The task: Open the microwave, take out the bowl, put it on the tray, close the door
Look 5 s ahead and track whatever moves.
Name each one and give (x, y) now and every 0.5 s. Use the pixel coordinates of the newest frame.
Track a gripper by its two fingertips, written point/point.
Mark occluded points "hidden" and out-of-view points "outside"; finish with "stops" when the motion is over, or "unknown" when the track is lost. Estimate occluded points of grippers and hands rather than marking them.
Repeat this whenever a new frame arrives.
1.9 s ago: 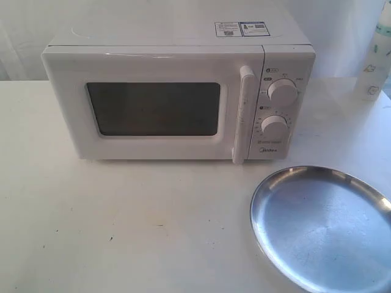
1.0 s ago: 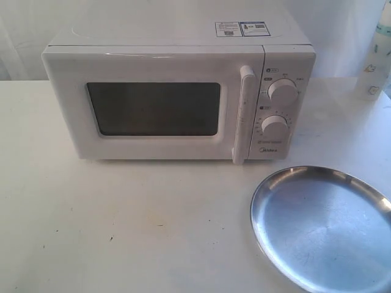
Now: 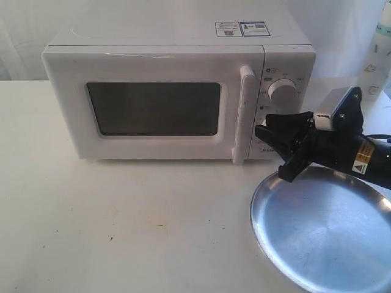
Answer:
white microwave door: (156, 104) (156, 104) (156, 104) (155, 104) (155, 104) (154, 104) (154, 112) (154, 109) (155, 110) (155, 110) (142, 132)
round metal tray: (329, 230) (329, 230) (329, 230) (328, 230) (328, 230) (327, 230) (327, 230) (330, 232) (359, 239) stops
black robot gripper: (255, 131)/(266, 118) (232, 142)/(251, 121) (236, 140)/(252, 125) (233, 141)/(250, 127) (229, 141)/(248, 129) (227, 141)/(246, 130) (221, 159)/(229, 148) (238, 185)/(249, 169) (274, 185)/(281, 172) (263, 80)/(267, 73) (238, 137)/(239, 129)

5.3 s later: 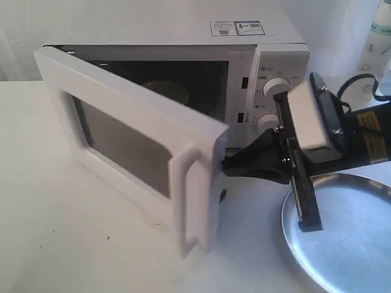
white microwave door: (134, 145) (64, 172) (38, 174) (38, 174) (38, 174) (38, 174) (38, 174) (38, 174) (38, 174) (38, 174) (56, 177)
cream bowl: (160, 101) (160, 101) (160, 101) (154, 113) (145, 133) (212, 161) (341, 182) (368, 178) hidden (378, 202) (378, 202)
black robot gripper: (224, 171)/(223, 162) (201, 138)/(201, 129) (172, 133)/(175, 118) (147, 143)/(152, 126) (133, 150)/(138, 139) (192, 171)/(196, 164) (311, 193)/(314, 187) (338, 193)/(346, 186) (290, 168)/(301, 160) (132, 113)/(139, 105) (20, 119)/(27, 111)

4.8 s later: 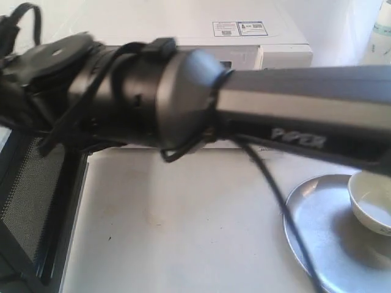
white microwave door: (38, 174) (90, 165) (154, 104) stops
black robot gripper: (3, 101)/(9, 92) (57, 132)/(65, 125) (146, 110)/(152, 105) (195, 104)/(203, 99) (242, 98)/(250, 93) (277, 93)/(286, 90) (304, 97)/(313, 93) outside outside outside outside

